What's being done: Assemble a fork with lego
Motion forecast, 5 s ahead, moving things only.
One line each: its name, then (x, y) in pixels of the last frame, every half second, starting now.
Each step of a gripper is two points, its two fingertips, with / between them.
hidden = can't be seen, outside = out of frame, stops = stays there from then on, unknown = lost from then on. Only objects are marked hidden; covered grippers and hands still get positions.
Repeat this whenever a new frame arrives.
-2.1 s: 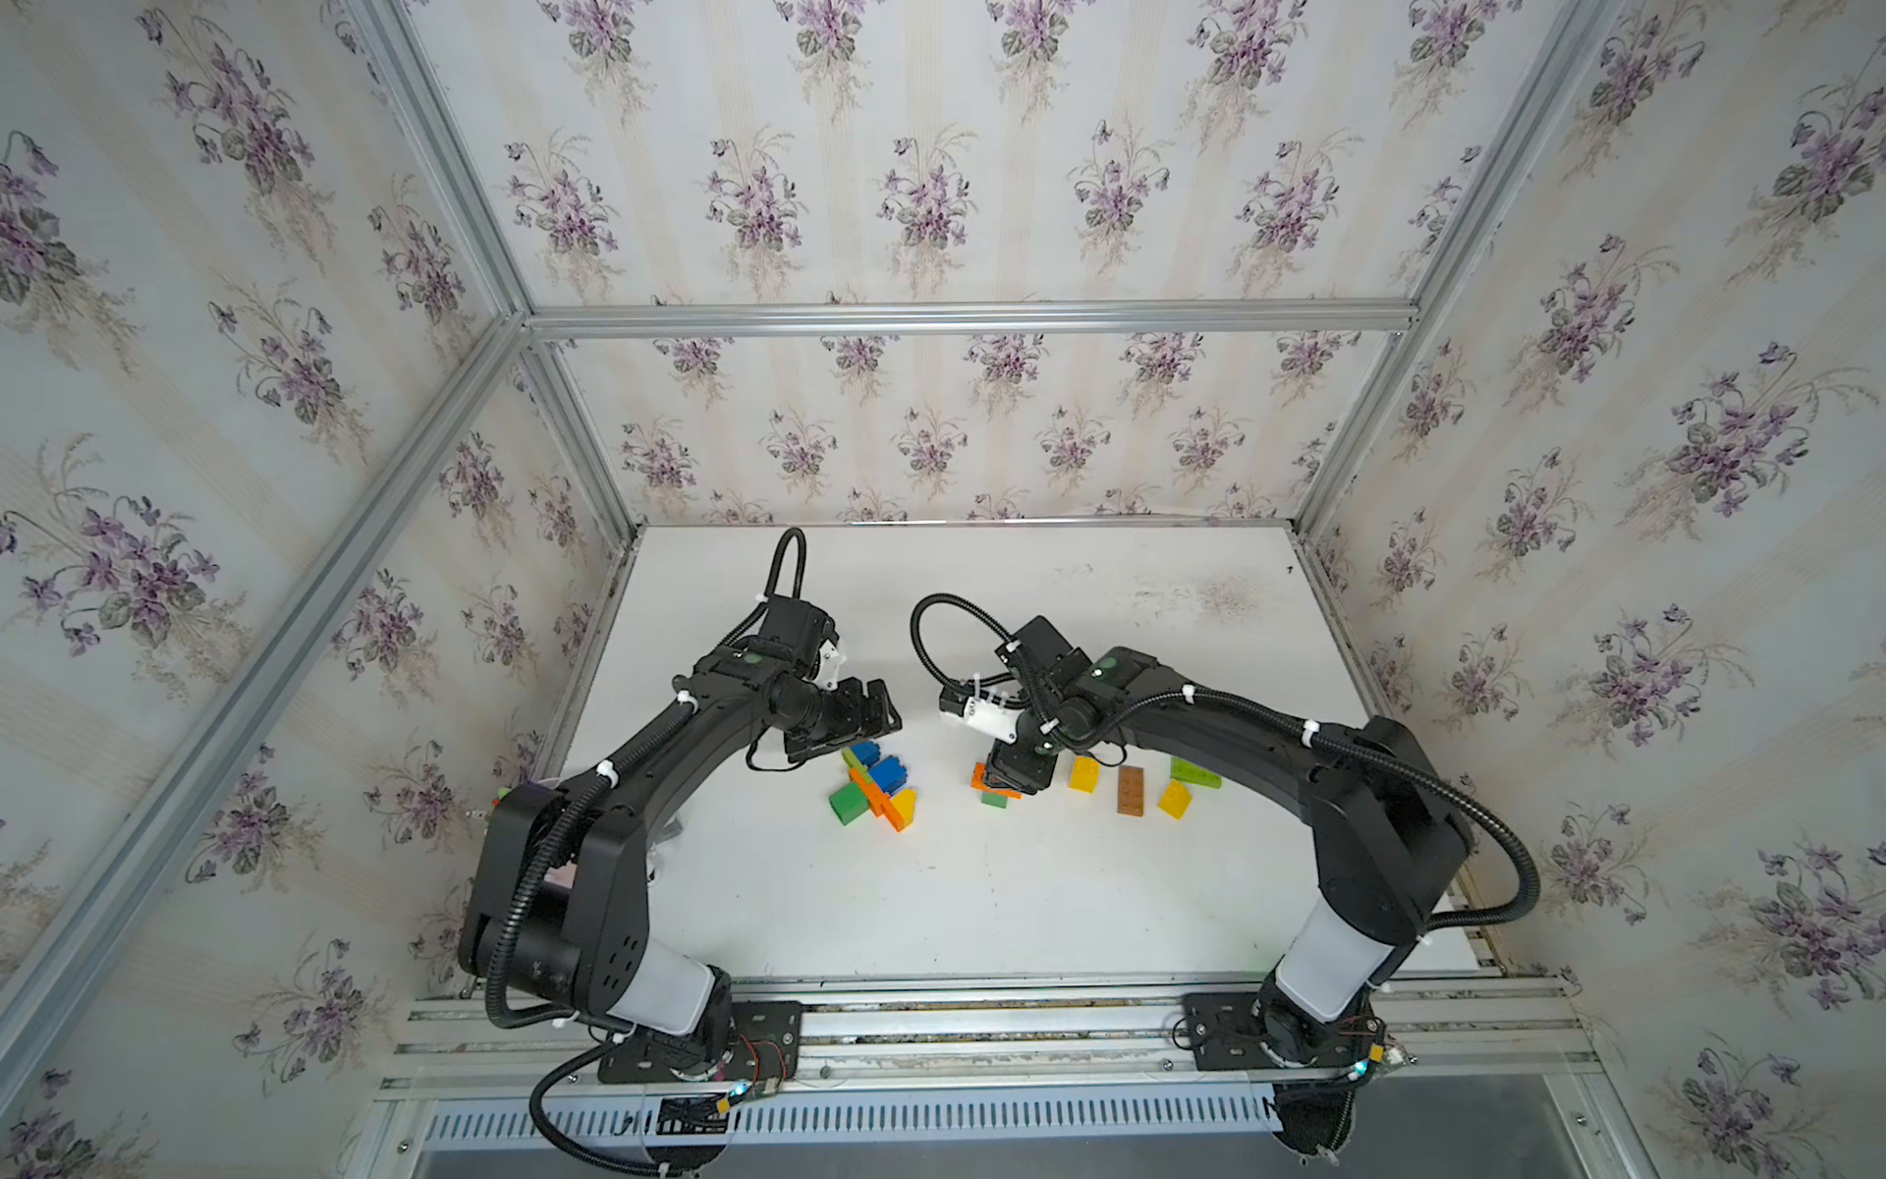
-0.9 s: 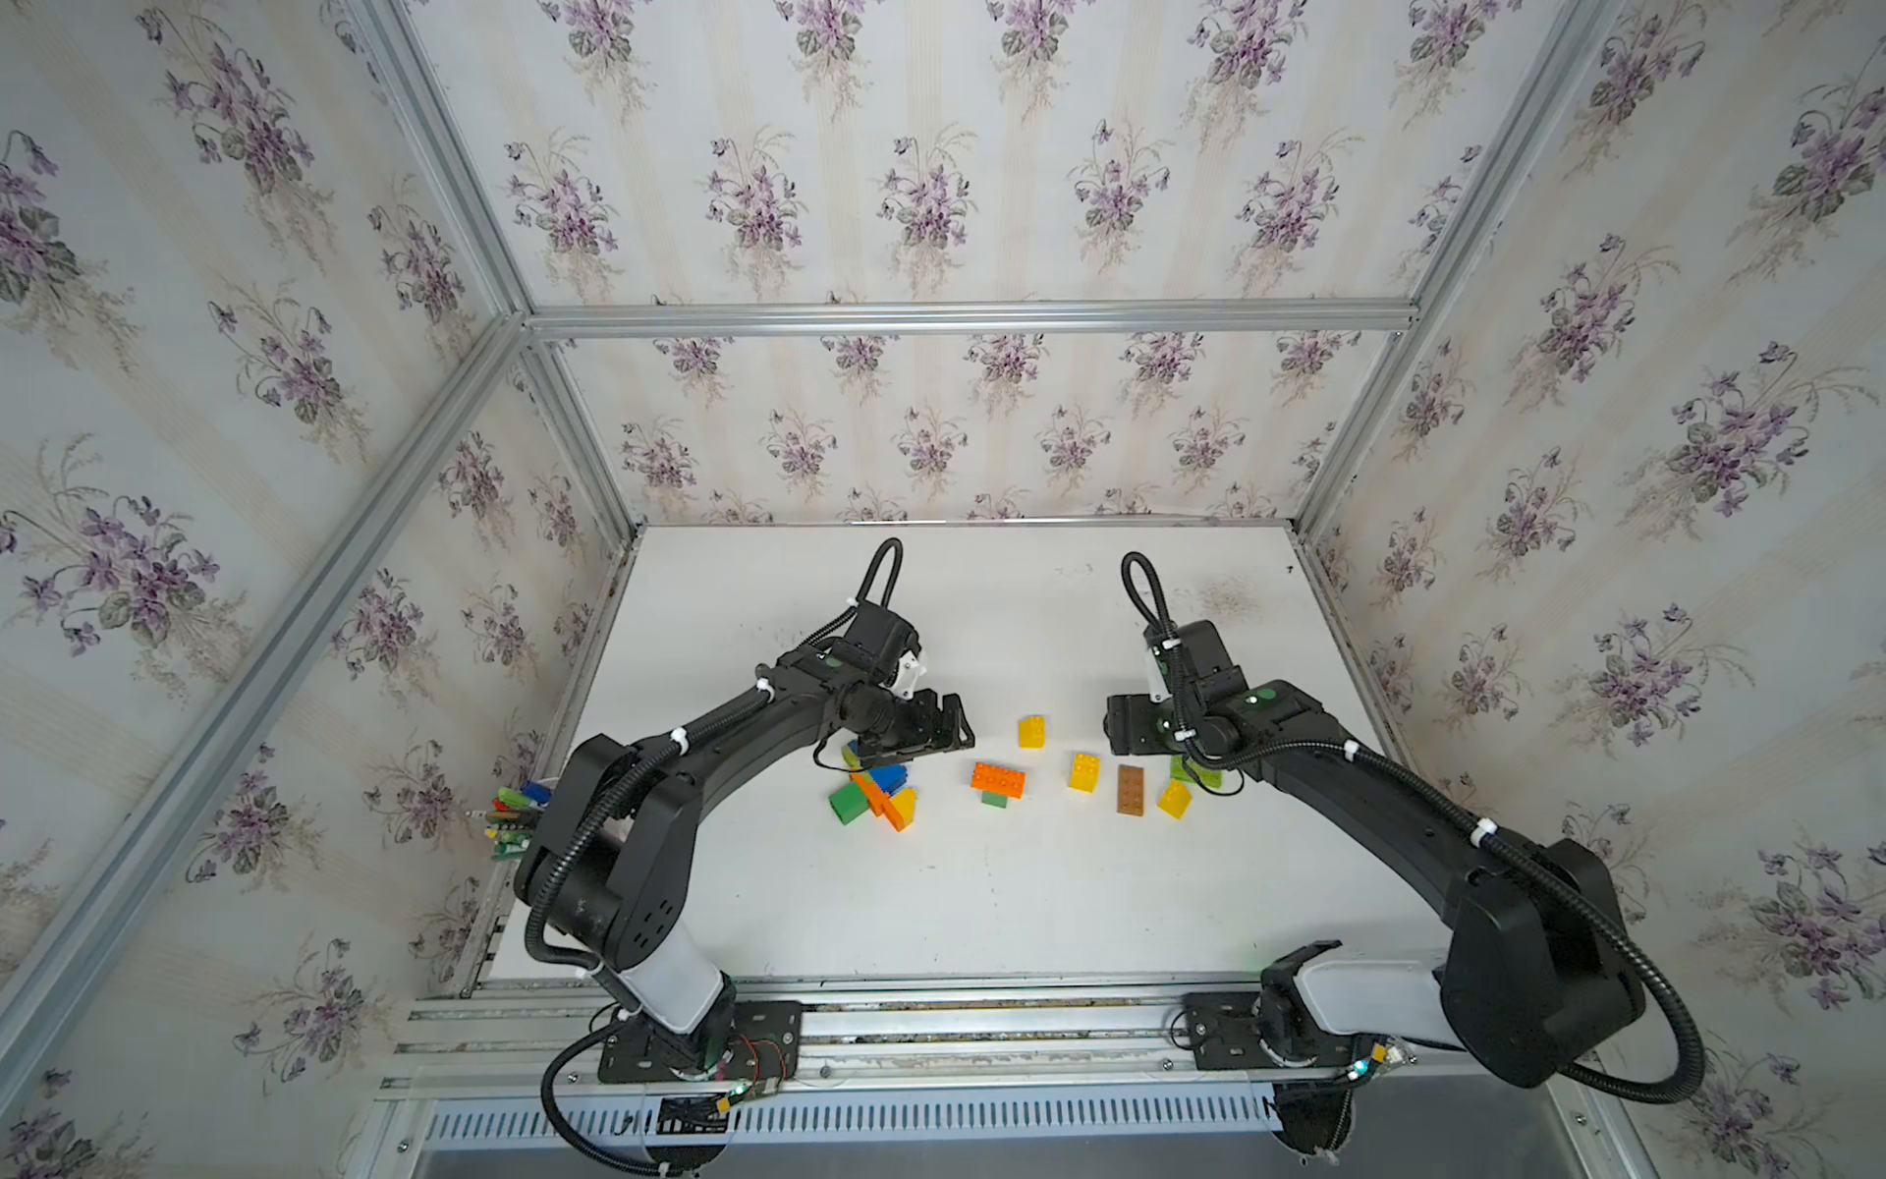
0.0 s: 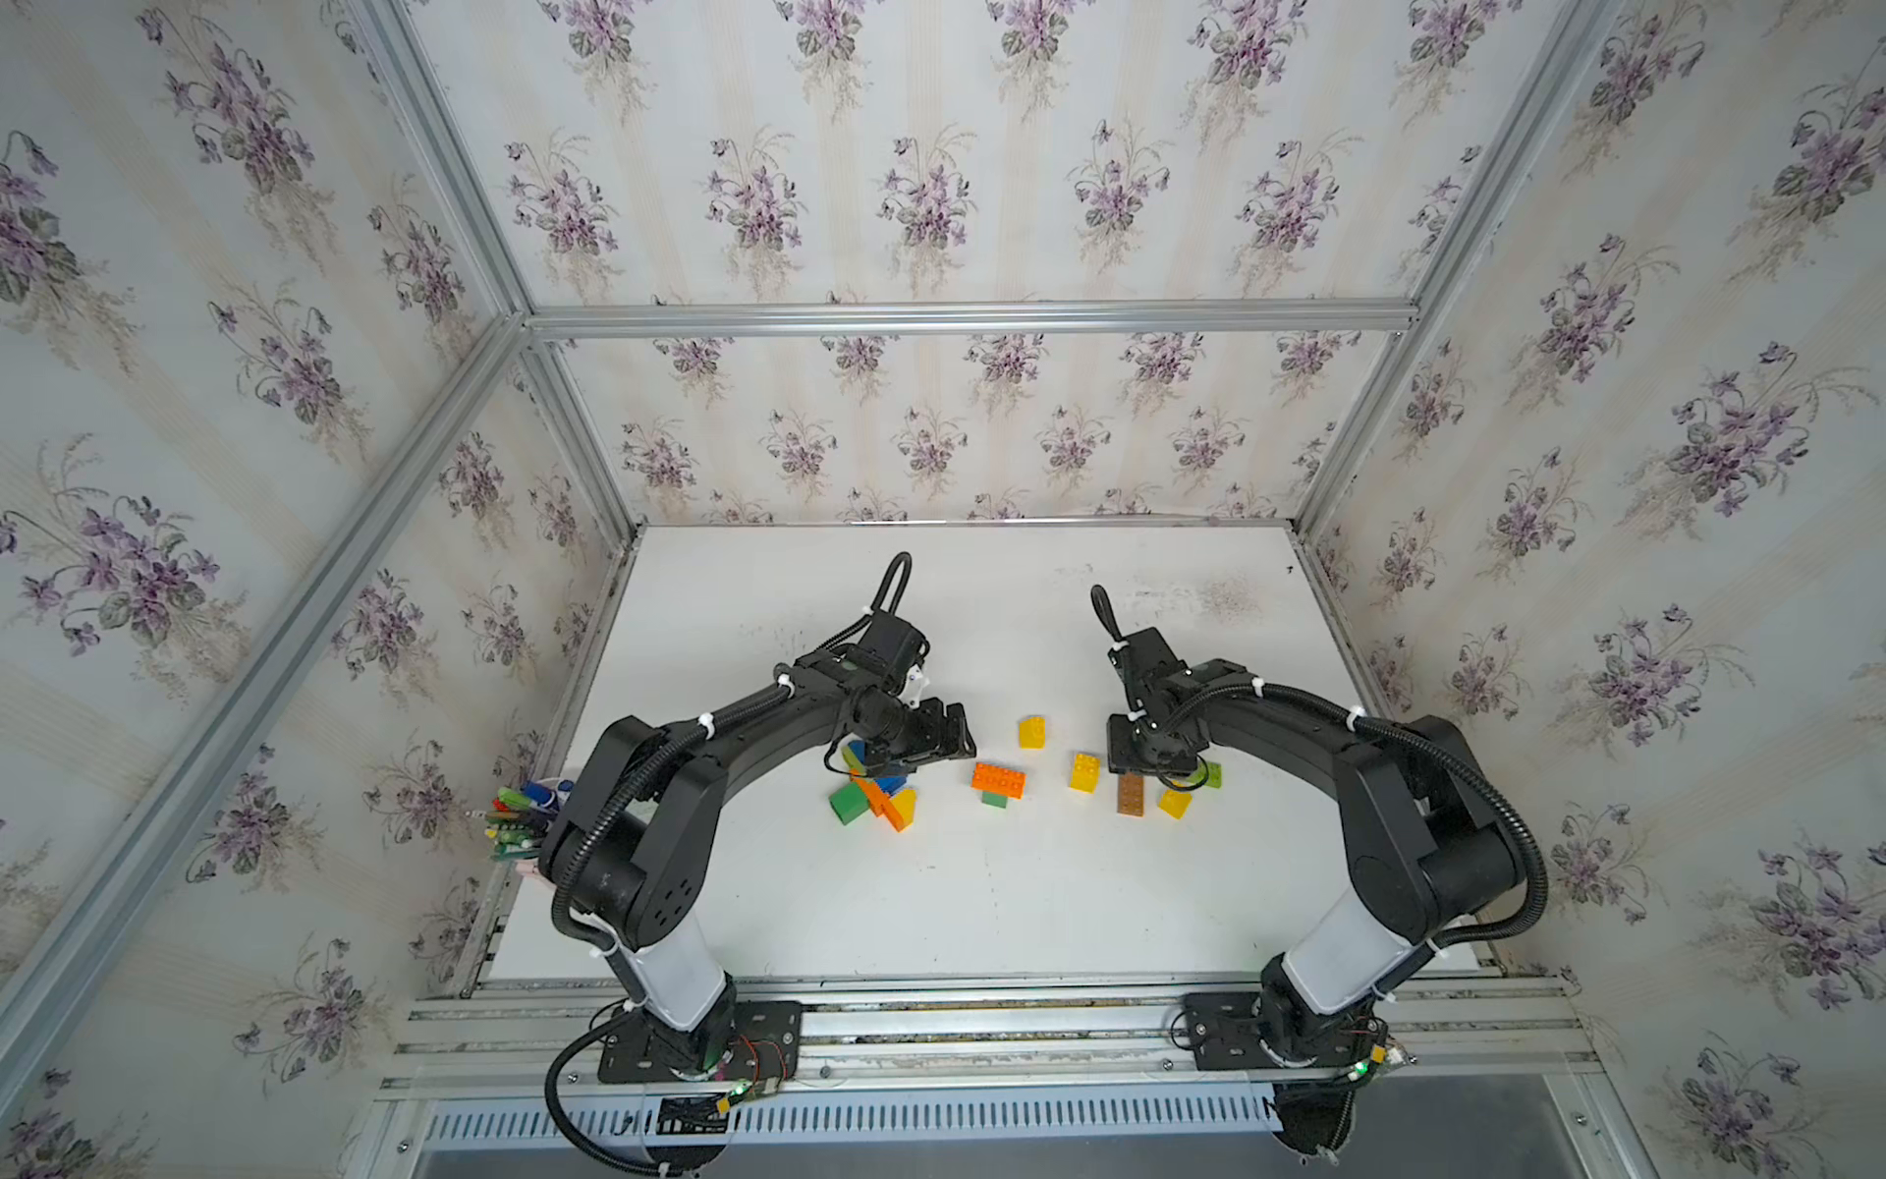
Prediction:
brown lego brick: (1129, 790) (1129, 790) (1129, 790) (1129, 790) (1107, 787) (1072, 783) (1042, 779) stops
robot's left gripper: (917, 767)/(974, 753) (918, 766)/(975, 752) (918, 769)/(973, 754) (916, 771)/(972, 756) (922, 769)/(977, 754) (925, 767)/(978, 749) (881, 762)/(932, 739) (874, 767)/(924, 743) (908, 773)/(951, 752) (950, 784)/(980, 765) (965, 790)/(987, 773)
robot's right gripper: (1115, 763)/(1153, 766) (1118, 771)/(1149, 775) (1117, 771)/(1147, 774) (1118, 775)/(1143, 778) (1114, 758)/(1135, 759) (1056, 745)/(1072, 733) (1008, 760)/(1017, 742) (1001, 783)/(1007, 764) stops

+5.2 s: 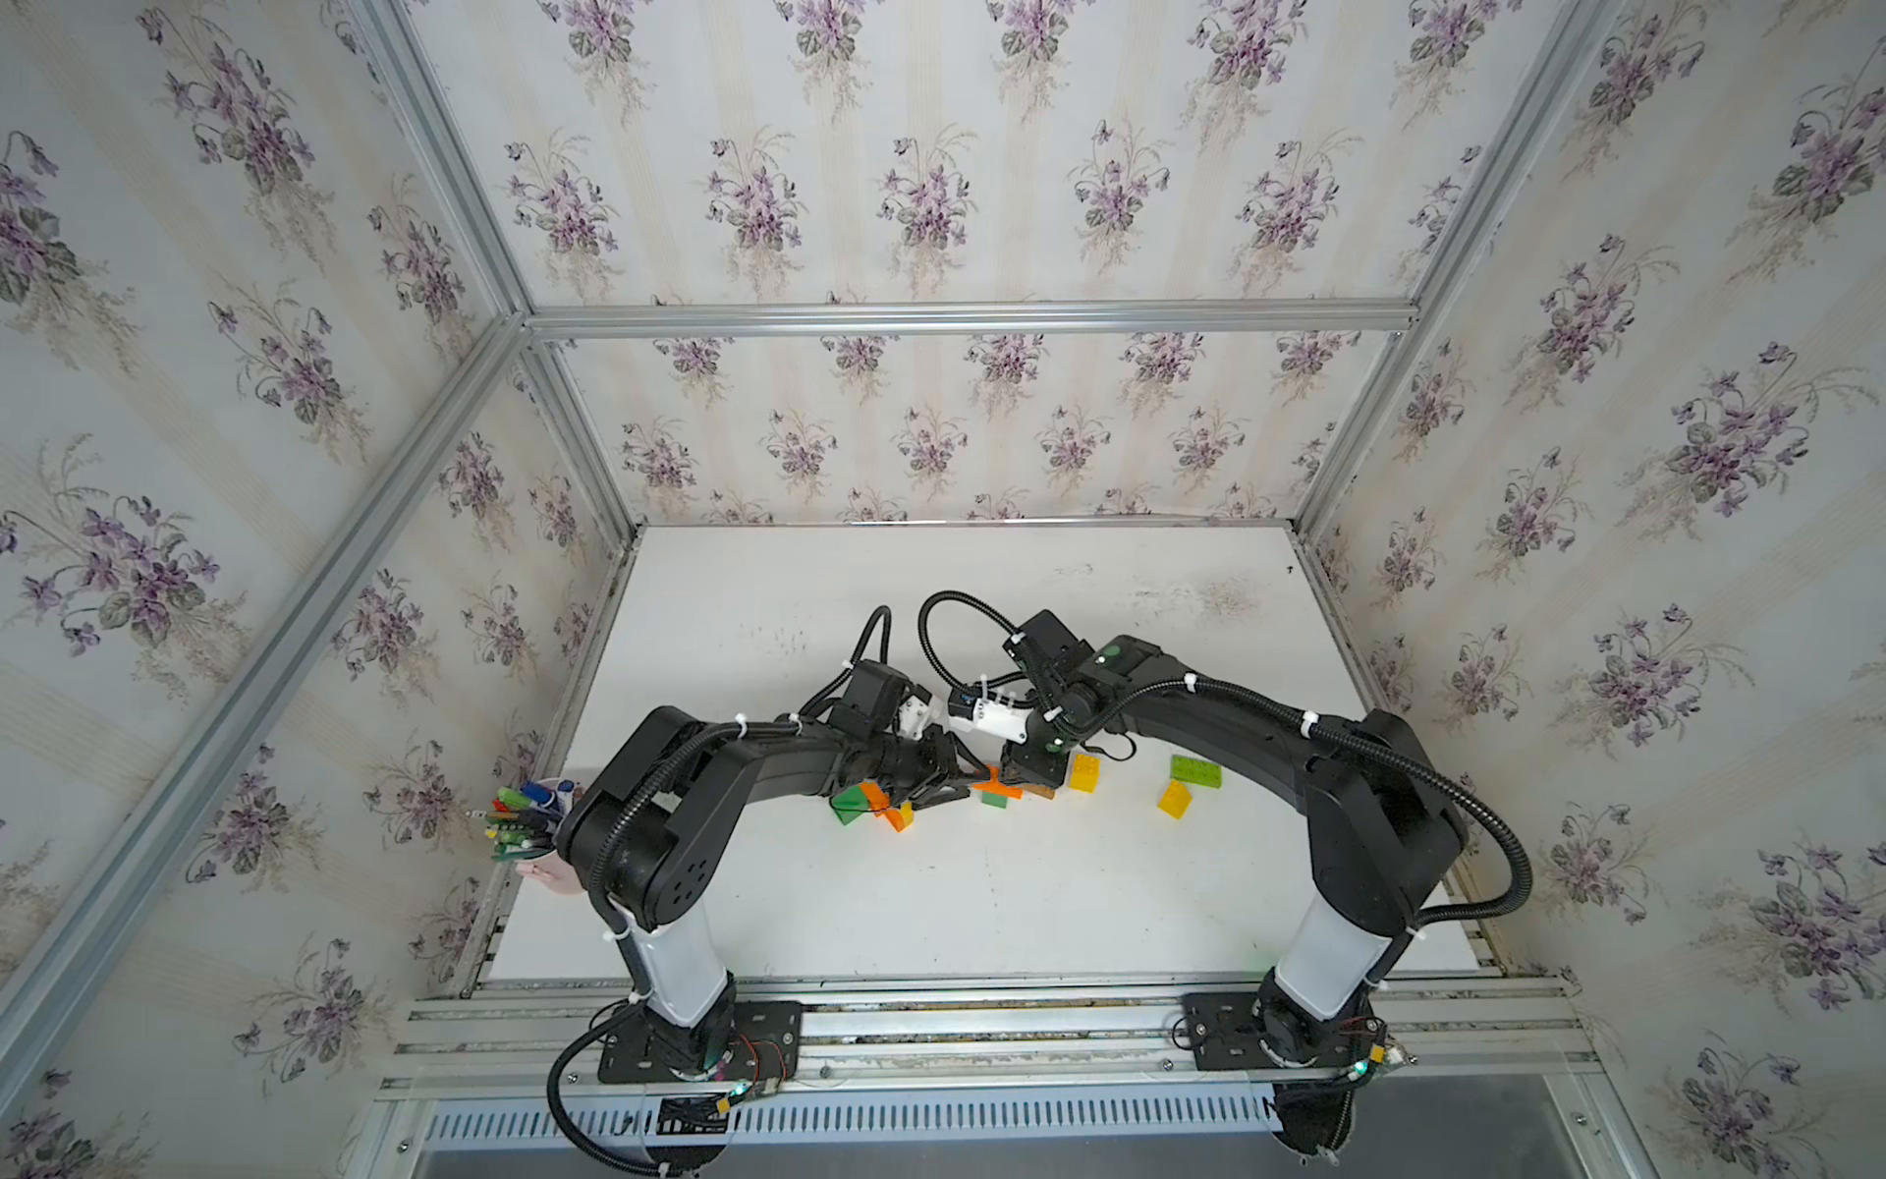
robot's right gripper: (1005, 778)/(1010, 759) (1004, 784)/(1009, 766) (1000, 787)/(1004, 769) (1000, 791)/(1005, 772) (997, 786)/(1003, 768) (997, 786)/(1003, 768) (989, 782)/(999, 753) (1001, 783)/(1011, 756) (1000, 767)/(1012, 739) (1001, 769)/(1015, 740) (1026, 731)/(1078, 681)

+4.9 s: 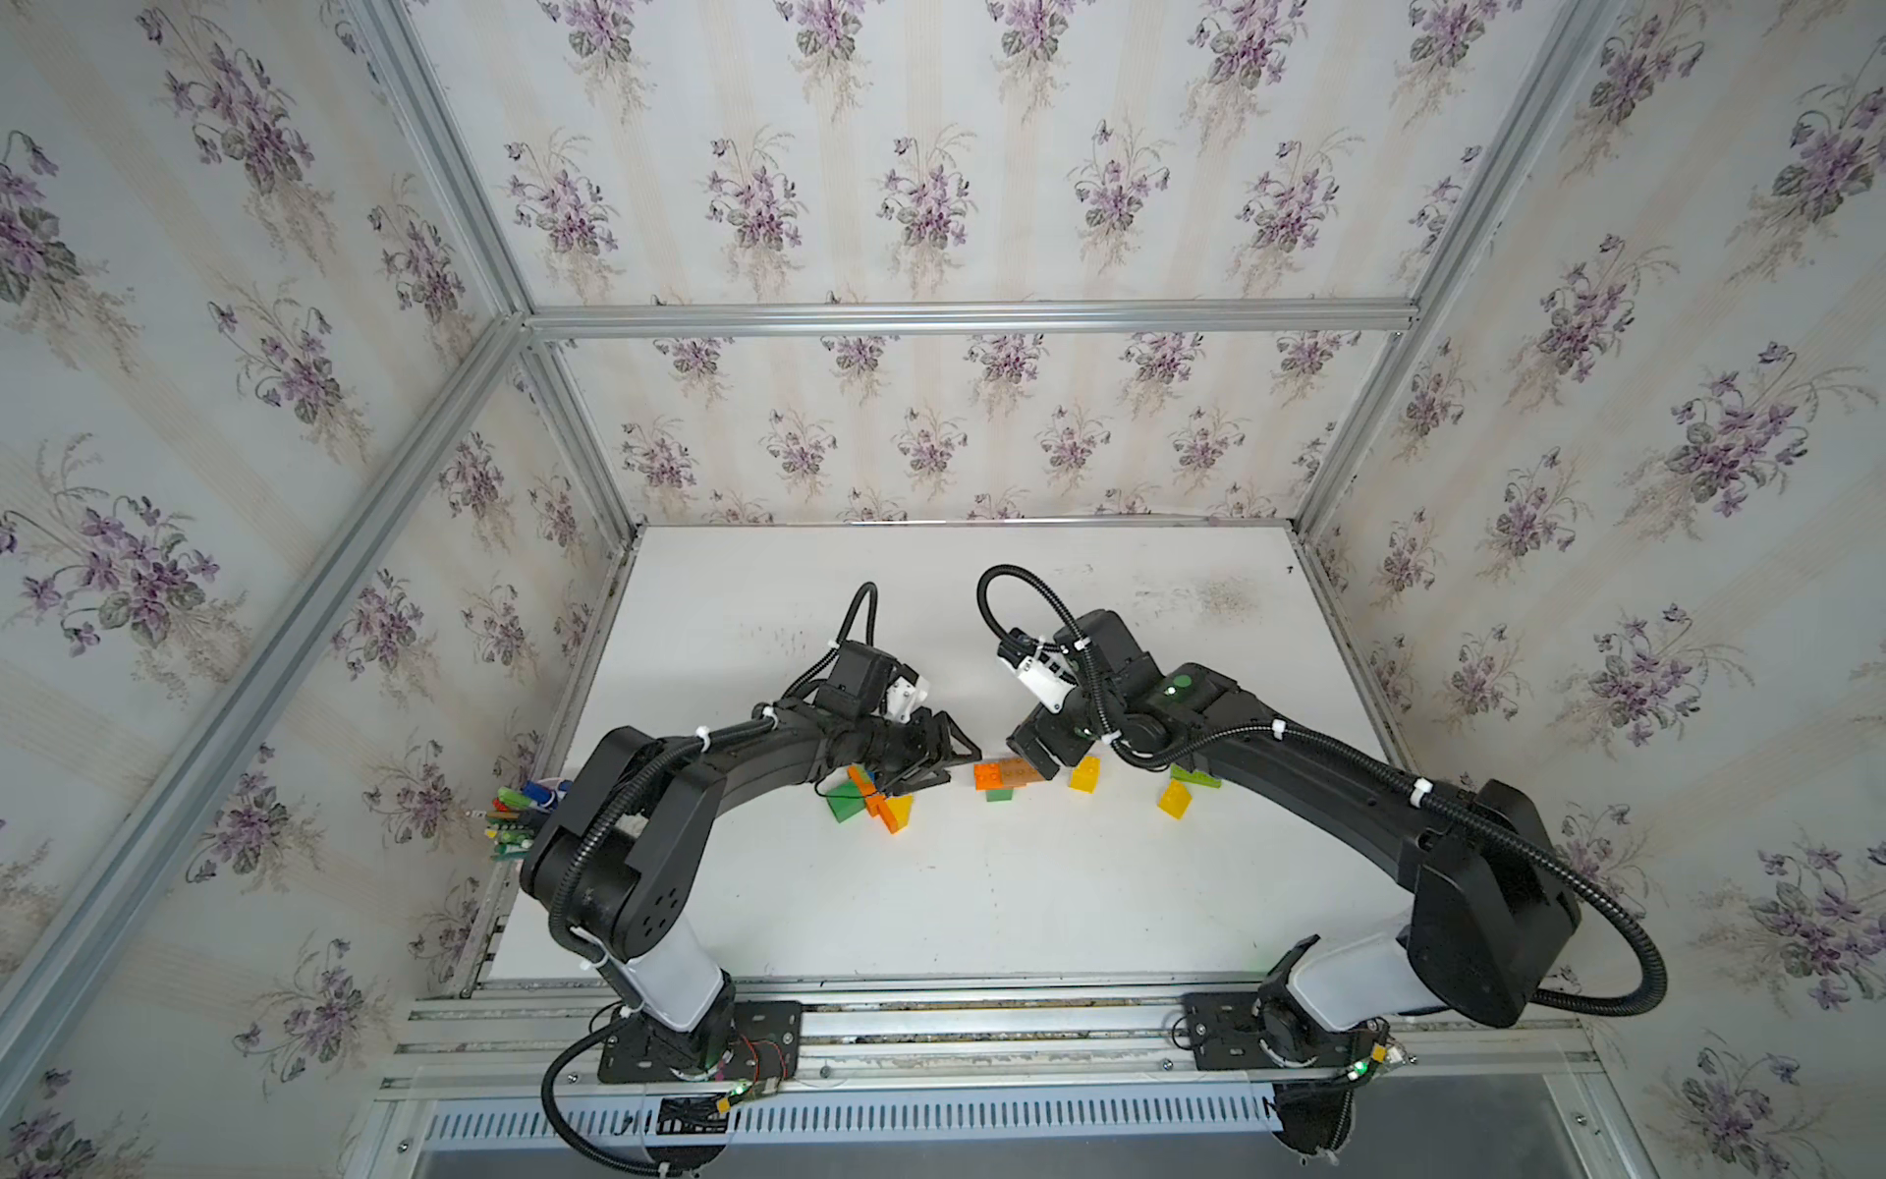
lime green lego brick: (1196, 772) (1196, 772) (1196, 772) (1196, 772) (1196, 772) hidden hidden hidden (1005, 858) stops
robot's left gripper: (949, 776)/(980, 756) (933, 748)/(966, 729) (929, 749)/(961, 728) (931, 752)/(962, 731) (930, 751)/(962, 730) (920, 743)/(952, 722) (886, 752)/(920, 731) (864, 770)/(899, 749) (856, 780)/(891, 756) stops
robot's right gripper: (1013, 743)/(1060, 687) (1086, 698)/(1152, 675) (1162, 730)/(1238, 738) (1168, 758)/(1232, 768) (1168, 769)/(1212, 777) (1175, 727)/(1220, 735) (1066, 797)/(1111, 794) (998, 853)/(1043, 850) (972, 851)/(1031, 846) (961, 854)/(1017, 832) (972, 882)/(1026, 858)

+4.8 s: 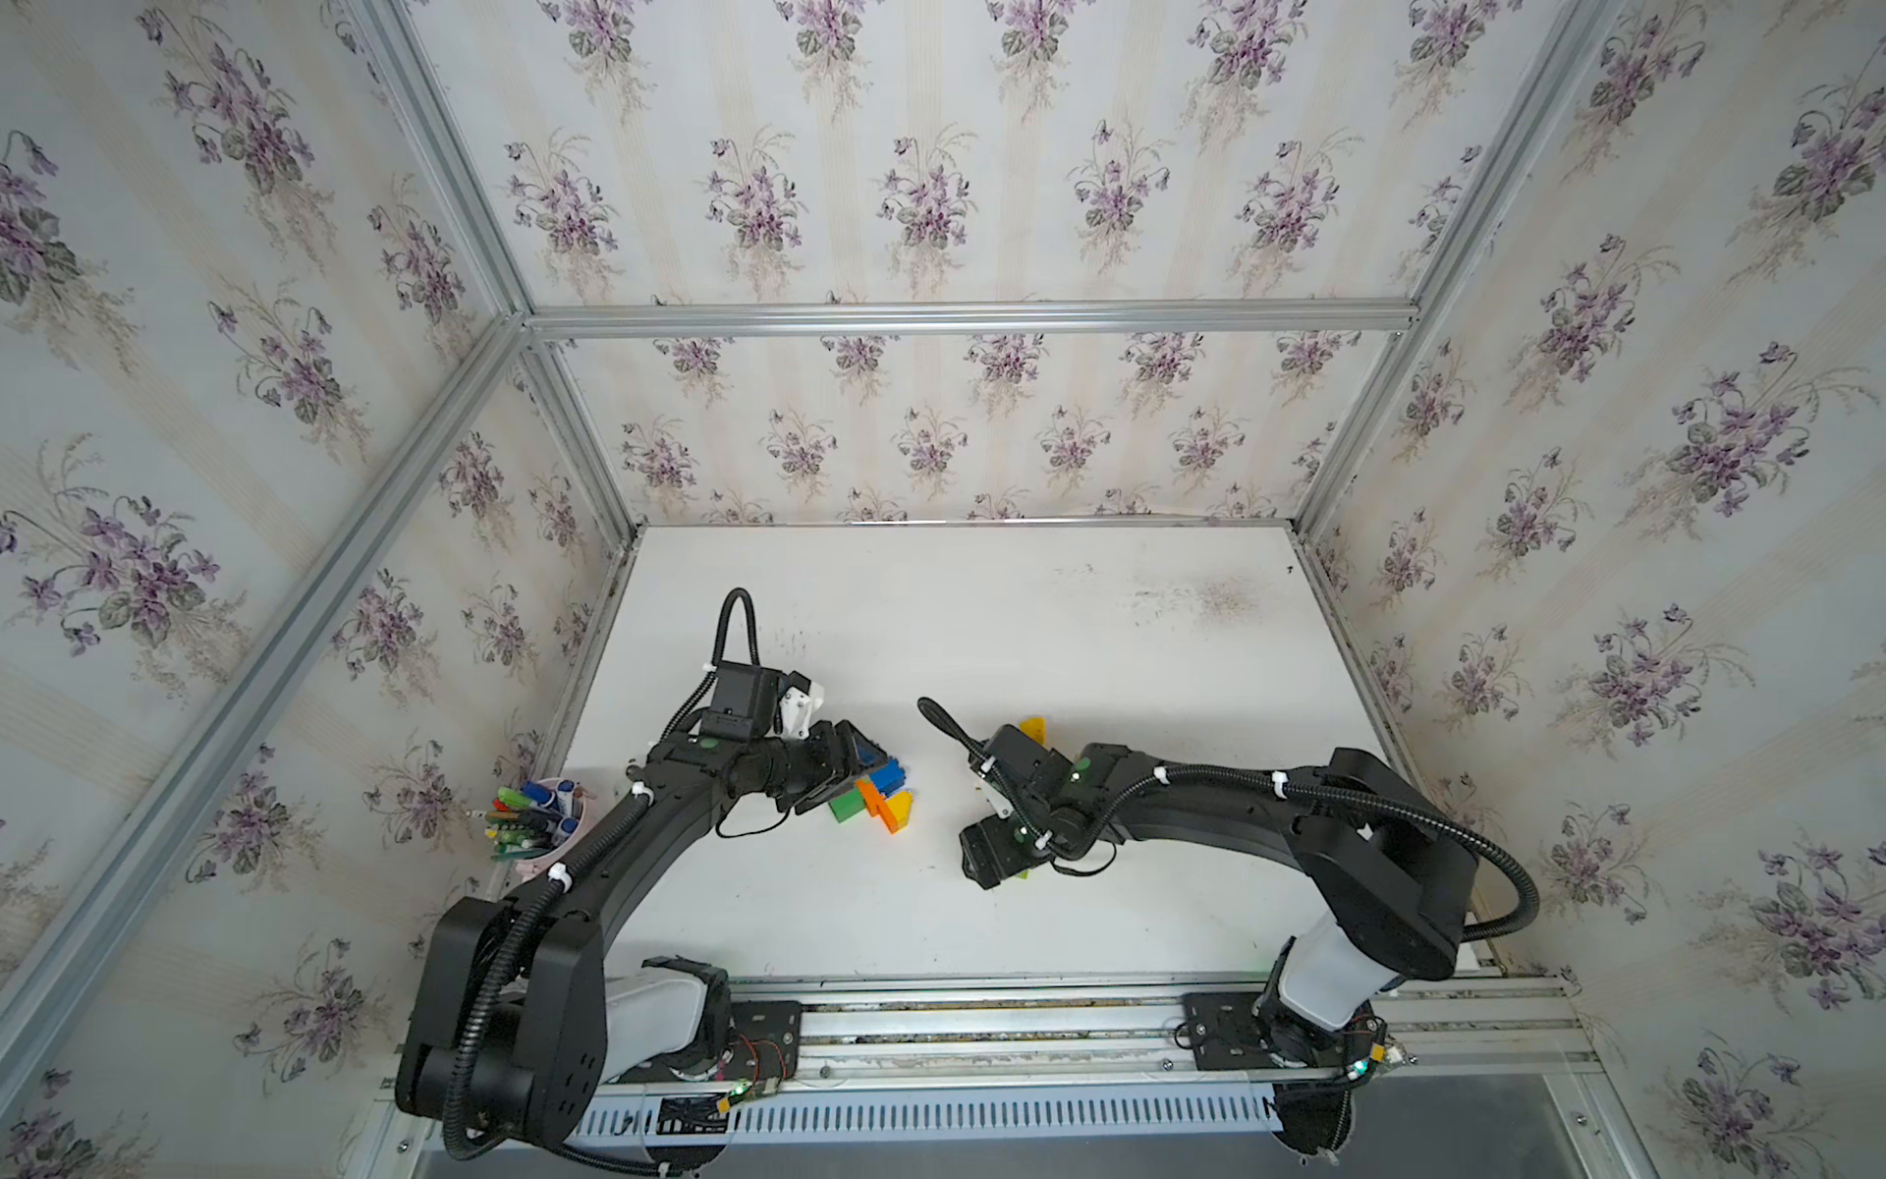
lime green lego brick: (1008, 864) hidden (996, 861) hidden (978, 825) (967, 794) (966, 751) hidden (852, 693) stops
robot's left gripper: (852, 782)/(885, 758) (852, 784)/(886, 760) (853, 788)/(887, 763) (854, 787)/(888, 763) (855, 789)/(888, 764) (861, 772)/(893, 747) (863, 761)/(896, 736) (881, 770)/(913, 745) (844, 739)/(883, 711) (823, 694)/(869, 674) (814, 682)/(863, 680)
robot's right gripper: (967, 870)/(1023, 845) (990, 875)/(1033, 852) (1000, 885)/(1032, 861) (1003, 886)/(1028, 865) (1005, 869)/(1022, 853) (985, 804)/(997, 783) (988, 754)/(995, 728) (984, 756)/(988, 732) (981, 726)/(995, 694) (1002, 717)/(1022, 686) (1005, 720)/(1027, 688)

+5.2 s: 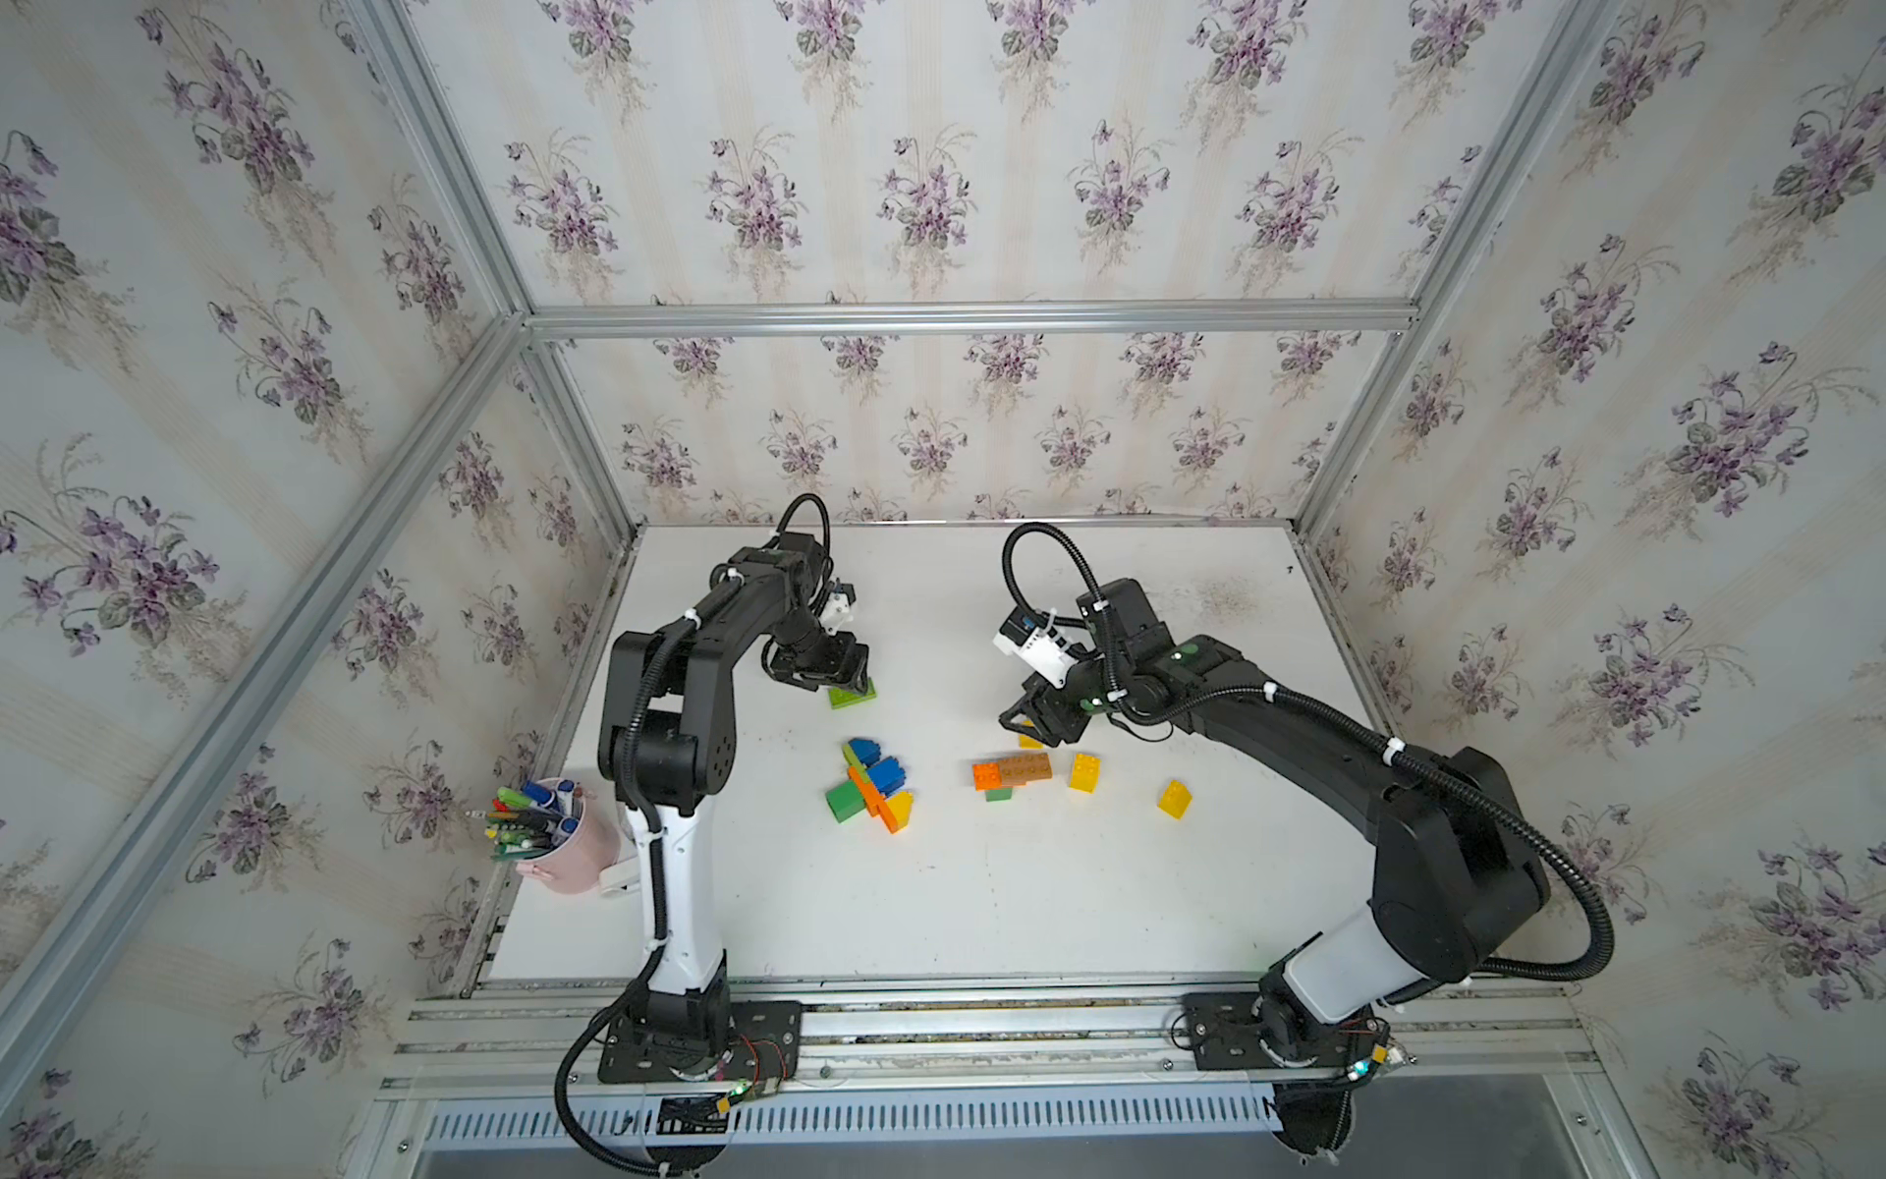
lime green lego brick: (852, 693) hidden hidden hidden hidden (899, 702) (911, 700) (923, 700) hidden hidden hidden
robot's left gripper: (818, 686)/(865, 691) (838, 703)/(874, 717) (835, 708)/(868, 724) (850, 696)/(876, 712) (848, 703)/(865, 715) (875, 701)/(892, 708) (908, 715)/(927, 723) (917, 710)/(937, 719) (917, 717)/(938, 726) (915, 715)/(937, 725) (901, 712)/(943, 729)
robot's right gripper: (1003, 722)/(1025, 690) (1001, 724)/(1023, 692) (1000, 730)/(1021, 698) (1000, 731)/(1021, 700) (1000, 732)/(1021, 701) (986, 708)/(1008, 681) (957, 658)/(983, 657) (936, 682)/(959, 689) (927, 687)/(940, 692) stops

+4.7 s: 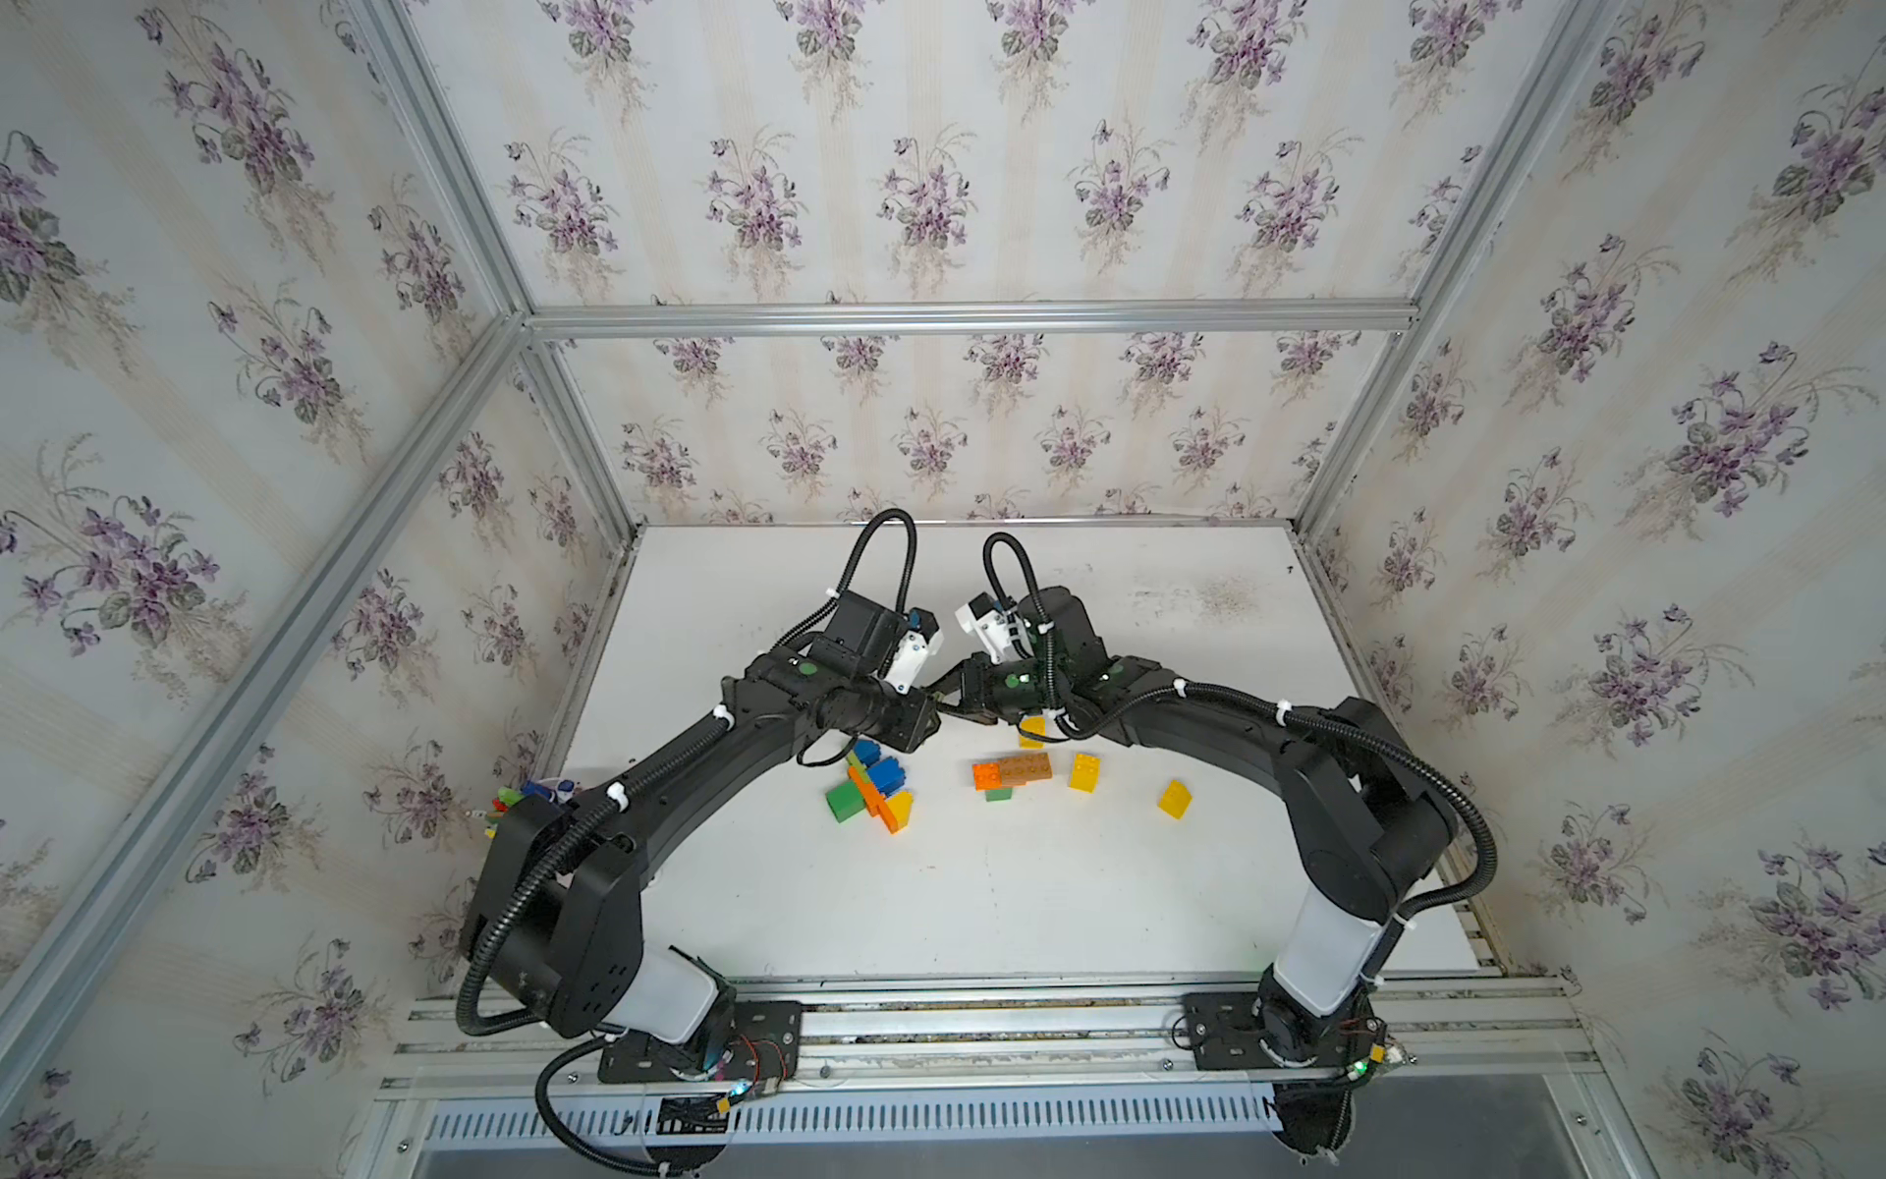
lime green lego brick: hidden (967, 707) hidden hidden hidden hidden hidden hidden hidden hidden (955, 808)
robot's left gripper: (915, 716)/(938, 726) (883, 706)/(933, 722) (839, 732)/(885, 721) (800, 781)/(844, 756) (794, 789)/(837, 762) (797, 790)/(838, 762) (814, 802)/(855, 775) (814, 796)/(855, 770) (814, 796)/(855, 769) (814, 791)/(855, 764) (819, 769)/(858, 741)
robot's right gripper: (920, 700)/(926, 702) (945, 674)/(952, 675) (964, 778)/(972, 772) (979, 847)/(988, 839) (943, 884)/(959, 868) (912, 910)/(944, 876) (956, 935)/(991, 899) (958, 936)/(982, 913) (962, 937)/(985, 915) (969, 913)/(986, 895) (973, 827)/(983, 804)

